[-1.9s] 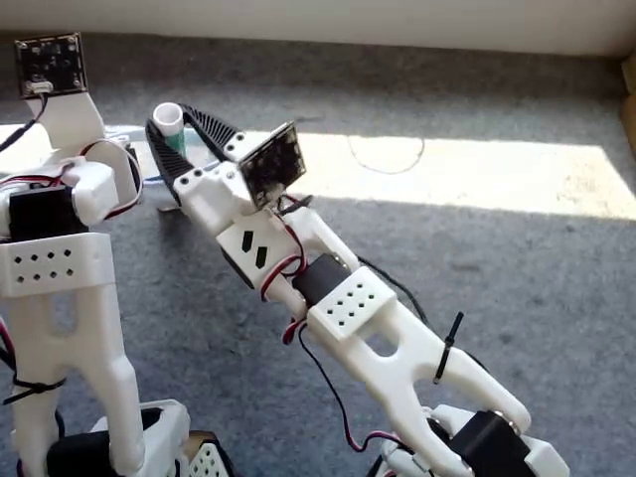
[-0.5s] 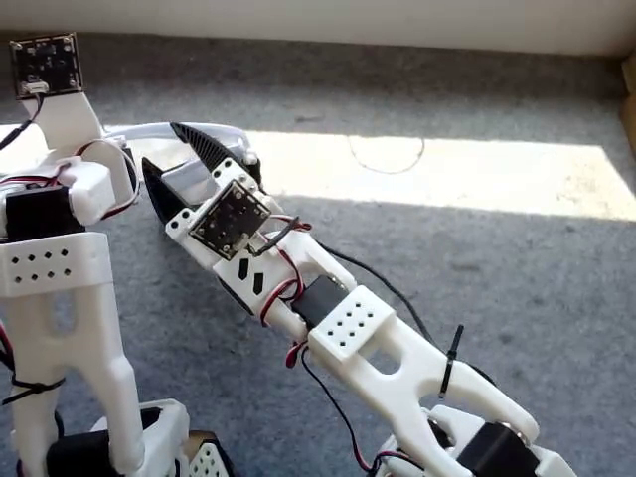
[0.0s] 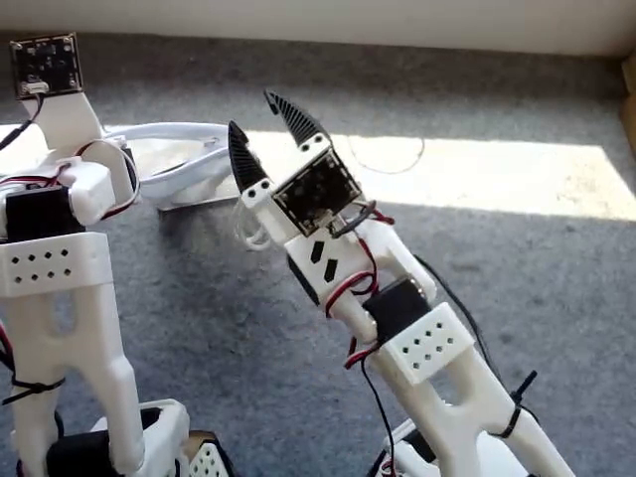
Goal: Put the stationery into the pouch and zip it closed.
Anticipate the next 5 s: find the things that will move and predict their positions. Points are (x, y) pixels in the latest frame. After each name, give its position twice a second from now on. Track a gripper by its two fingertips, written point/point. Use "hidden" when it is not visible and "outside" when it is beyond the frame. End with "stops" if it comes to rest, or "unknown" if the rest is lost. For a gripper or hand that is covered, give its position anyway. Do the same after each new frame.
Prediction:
right gripper: (232, 121)/(264, 90) (251, 160)/(284, 130) (244, 196)/(276, 173) (229, 198)/(258, 177) (224, 179)/(254, 157) (222, 177)/(252, 155) (222, 176)/(252, 154) (222, 168)/(253, 145) (222, 166)/(254, 143) (223, 165)/(254, 143) (226, 170)/(251, 153)

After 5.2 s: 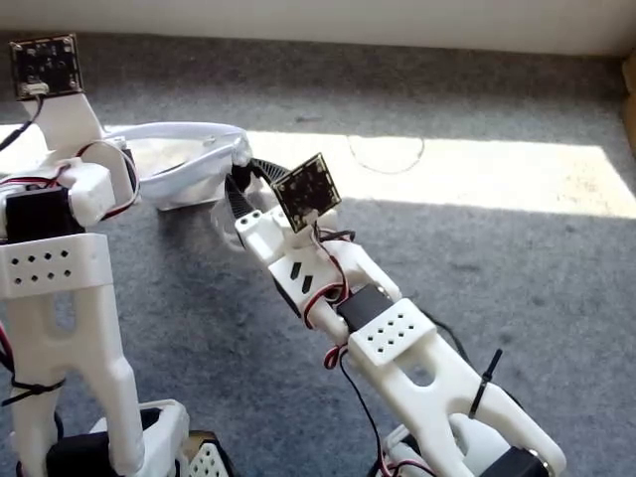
right gripper: (228, 173)/(249, 159) (228, 173)/(249, 159) (227, 183)/(254, 168) (227, 183)/(255, 166) (227, 182)/(256, 162) (235, 175)/(265, 155) (237, 160)/(269, 141) (238, 160)/(267, 142) (243, 171)/(266, 156) (245, 176)/(266, 163) (247, 181)/(265, 168)

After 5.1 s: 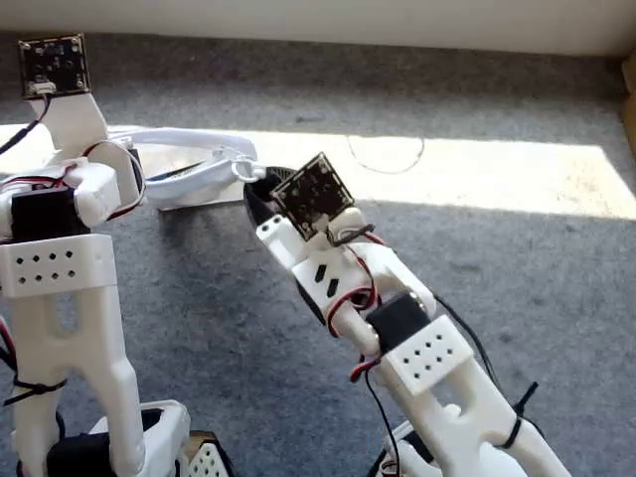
green and white glue stick: hidden (201, 190) (237, 196) (265, 202) (293, 208) (291, 193) (305, 196) (312, 197) hidden (282, 303) (279, 303)
translucent zipper pouch: (180, 169) (201, 180) (238, 191) (265, 195) (291, 200) (293, 193) (310, 187) (324, 192) (310, 215) (252, 246) (244, 248)
blue pen: (177, 172) (198, 176) (241, 187) (270, 193) (299, 200) (299, 193) (316, 195) (324, 196) hidden hidden hidden
left gripper: (101, 140)/(109, 141) (119, 146)/(127, 148) (171, 147)/(179, 150) (205, 147)/(212, 151) (239, 148)/(246, 153) (253, 134)/(259, 139) (299, 126)/(303, 133) (340, 134)/(348, 163) (315, 138)/(342, 194) (184, 109)/(245, 149) (136, 165)/(209, 203)
right gripper: (247, 182)/(264, 169) (278, 241)/(293, 231) (291, 265)/(306, 253) (292, 267)/(311, 255) (294, 268)/(315, 256) (295, 269)/(315, 257) stops

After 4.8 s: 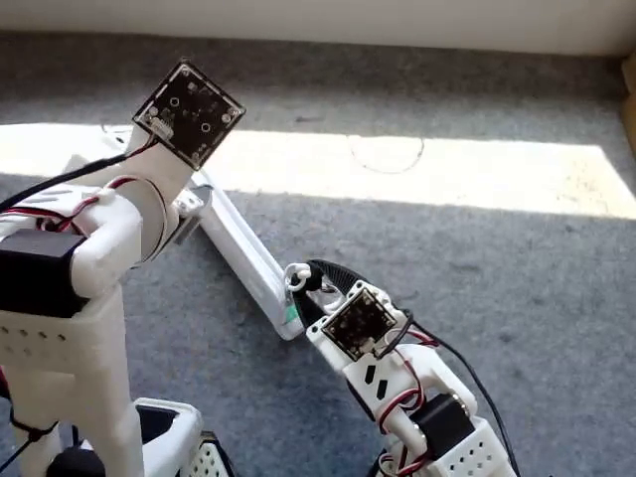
green and white glue stick: (282, 303) (275, 303) (260, 280) (248, 260) (240, 250) (219, 233) (205, 220) (219, 227) (255, 214) (299, 188) (321, 188)
translucent zipper pouch: (244, 250) (243, 244) (229, 221) (216, 202) (214, 199) (211, 198) (215, 198) (247, 201) (274, 195) (297, 182) (318, 181)
left gripper: (134, 149)/(211, 187) (139, 190)/(206, 228) (135, 209)/(210, 240) (138, 228)/(217, 252) (167, 240)/(233, 256) (177, 235)/(215, 243) (191, 227)/(205, 230) (216, 207)/(228, 212) (243, 177)/(252, 183) (271, 139)/(278, 146) (295, 126)/(302, 133)
right gripper: (294, 274)/(310, 260) (303, 269)/(320, 255) (263, 217)/(278, 203) (229, 173)/(243, 160) (225, 168)/(239, 155) (245, 175)/(259, 162) (267, 190)/(281, 178) (294, 239)/(310, 225) (306, 262)/(323, 249) (308, 266)/(325, 254) (319, 257)/(339, 245)

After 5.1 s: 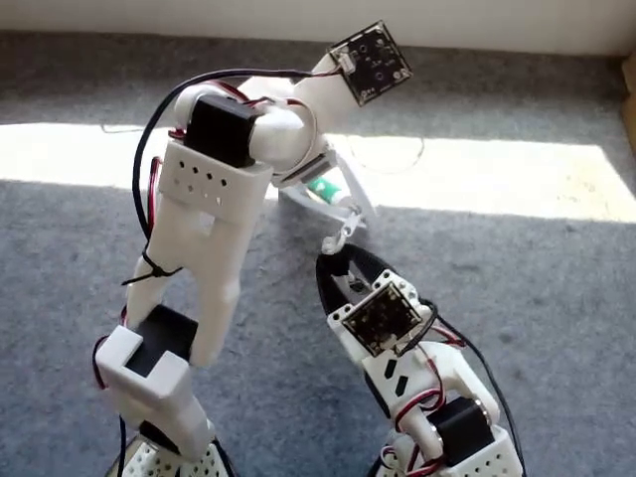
green and white glue stick: (325, 190) (334, 192) (325, 182) (305, 188) (285, 206) (285, 206) (287, 204) (292, 196) (297, 188) (310, 191) (320, 194)
translucent zipper pouch: (323, 181) (333, 182) (330, 176) (314, 188) (293, 211) (294, 208) (297, 204) (300, 197) (304, 190) (316, 199) (324, 206)
blue pen: hidden hidden hidden (312, 208) (288, 259) (284, 254) (281, 247) (282, 236) (282, 225) (286, 216) (287, 207)
left gripper: (299, 124)/(306, 131) (314, 125)/(320, 133) (303, 105)/(330, 133) (264, 85)/(314, 124) (195, 91)/(266, 128) (184, 191)/(252, 230) (184, 256)/(246, 291) (204, 267)/(250, 289) (223, 278)/(253, 287) (224, 260)/(243, 266) (225, 241)/(235, 245)
right gripper: (321, 254)/(343, 243) (321, 254)/(343, 243) (327, 246)/(348, 237) (328, 241)/(350, 229) (324, 239)/(348, 223) (325, 235)/(349, 218) (325, 232)/(350, 214) (326, 230)/(351, 213) (326, 229)/(352, 212) (325, 230)/(351, 214) (325, 232)/(351, 218)

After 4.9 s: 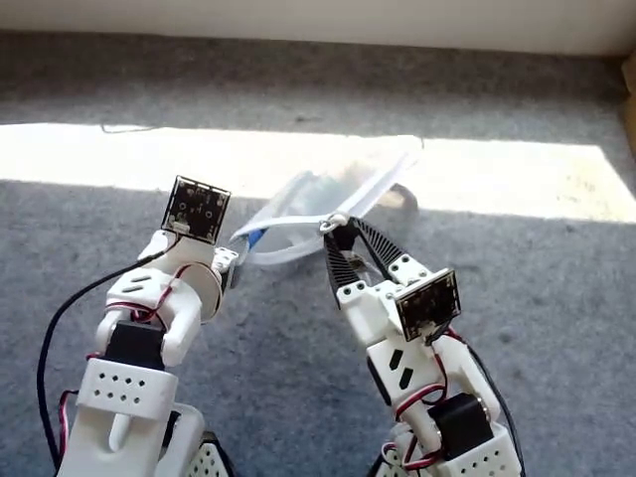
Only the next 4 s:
translucent zipper pouch: (325, 206) (318, 208) (311, 210) (284, 203) (274, 193) (282, 189) (301, 190) (315, 192) (324, 191)
blue pen: (288, 209) (283, 199) (277, 189) hidden hidden hidden hidden hidden hidden
left gripper: (226, 245)/(236, 249) (223, 226)/(233, 229) (221, 206)/(230, 209) (209, 163)/(216, 166) (212, 129)/(220, 132) (226, 119)/(235, 123) (253, 120)/(261, 124) (277, 115)/(284, 120) (289, 115)/(319, 129)
right gripper: (325, 232)/(351, 217) (325, 236)/(350, 222) (325, 241)/(349, 227) (328, 239)/(349, 228) (330, 241)/(349, 231) (331, 247)/(351, 236) (333, 252)/(354, 241) (334, 252)/(355, 242) (344, 248)/(365, 239)

